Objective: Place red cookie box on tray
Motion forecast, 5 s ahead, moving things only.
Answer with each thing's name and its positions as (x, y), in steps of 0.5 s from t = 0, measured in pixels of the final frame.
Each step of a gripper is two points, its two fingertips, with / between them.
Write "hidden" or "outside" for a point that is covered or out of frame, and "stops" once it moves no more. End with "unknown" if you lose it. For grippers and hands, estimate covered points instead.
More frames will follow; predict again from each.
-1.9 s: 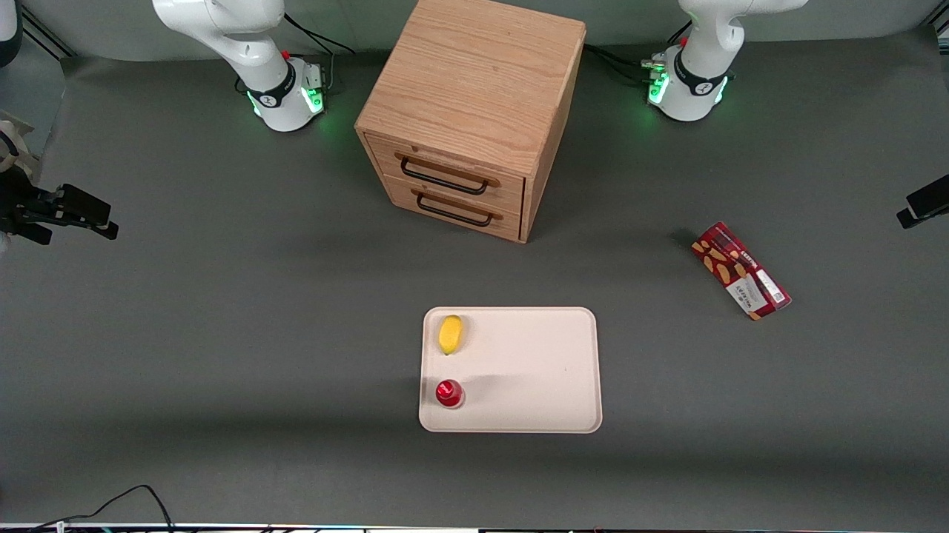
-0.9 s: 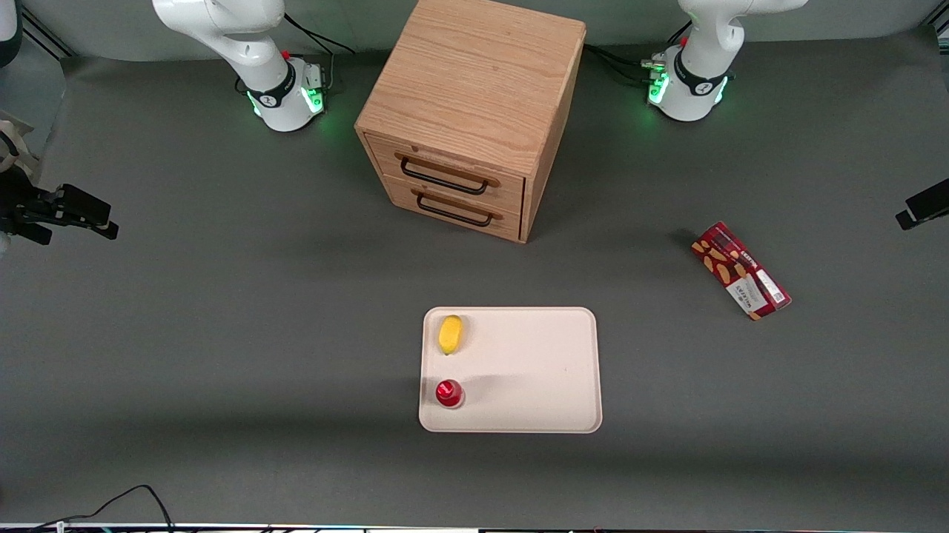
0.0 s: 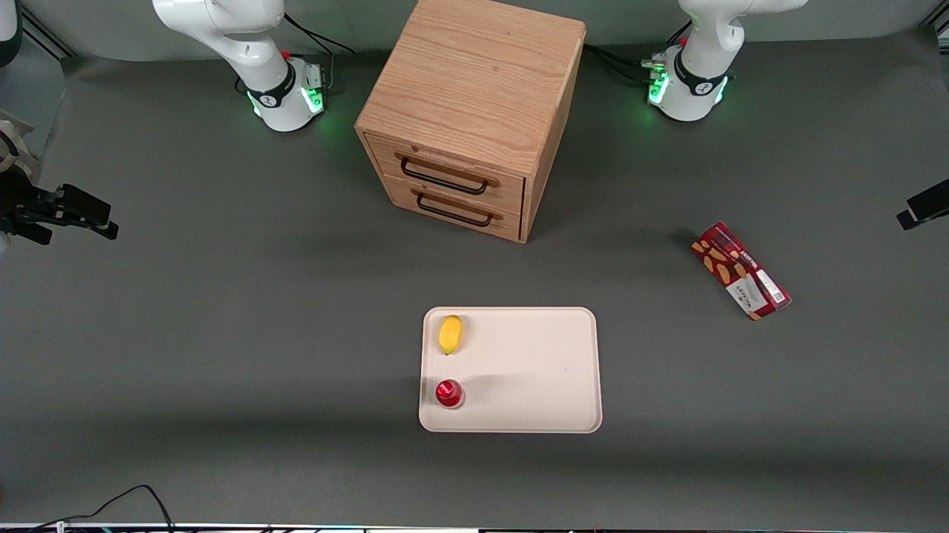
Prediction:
red cookie box: (741, 271) (741, 271) (741, 271) (741, 271) (741, 271) (741, 271) (741, 271) (740, 271) (737, 273) (743, 270) (770, 260)
gripper: (904, 222)/outside (905, 223)/outside (899, 224)/outside (866, 265)/(922, 250) (804, 290)/(849, 274) (773, 294)/(810, 276) (753, 298)/(787, 278) (737, 289)/(770, 270) (735, 282)/(750, 274) (741, 278)/(746, 275) (771, 267)/(777, 264)

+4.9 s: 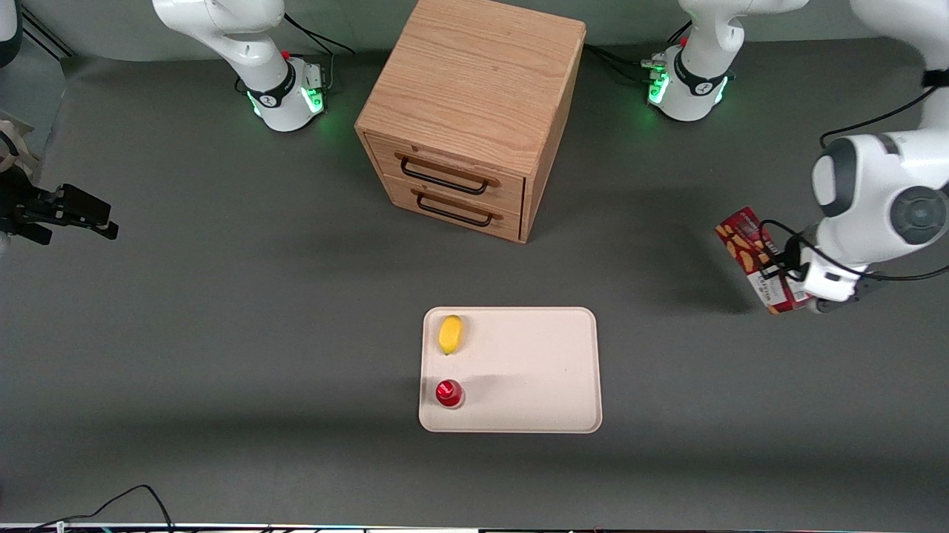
red cookie box: (764, 261) (820, 250) (868, 238) (865, 232) (793, 239) (705, 254) (627, 287) (579, 304) (562, 317) (553, 331) (549, 343)
gripper: (765, 268)/(771, 265) (816, 263)/(823, 260) (879, 246)/(887, 243) (869, 244)/(878, 240) (799, 244)/(807, 241) (704, 263)/(712, 260) (622, 297)/(629, 293) (578, 313)/(585, 310) (553, 320)/(559, 317) (547, 331)/(553, 328) (551, 354)/(556, 351)

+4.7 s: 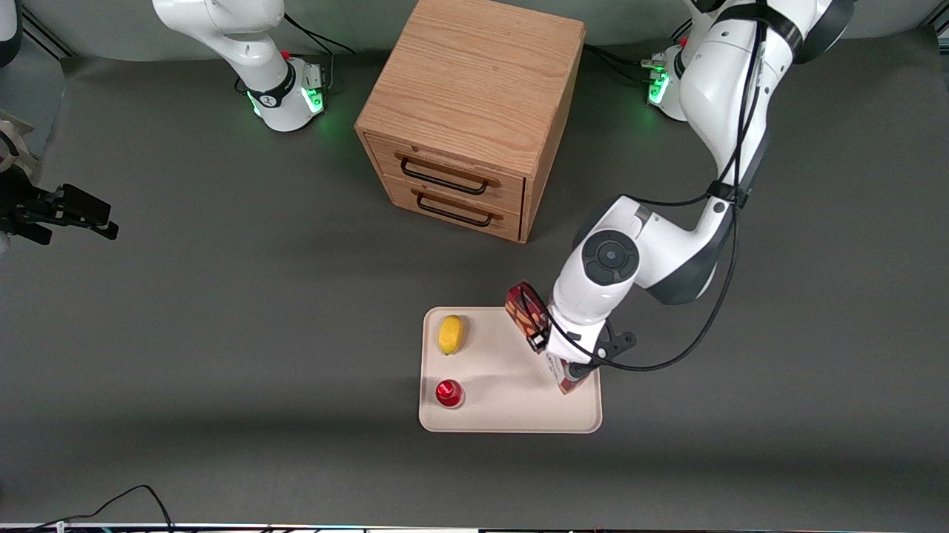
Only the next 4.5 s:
gripper: (550, 344)/(555, 341) (552, 355)/(557, 352) (555, 356)/(560, 353) (549, 362)/(567, 351) (551, 367)/(575, 352) (569, 336)/(611, 311) (636, 255)/(688, 226) (787, 200)/(854, 176) (886, 191)/outside (896, 201)/outside

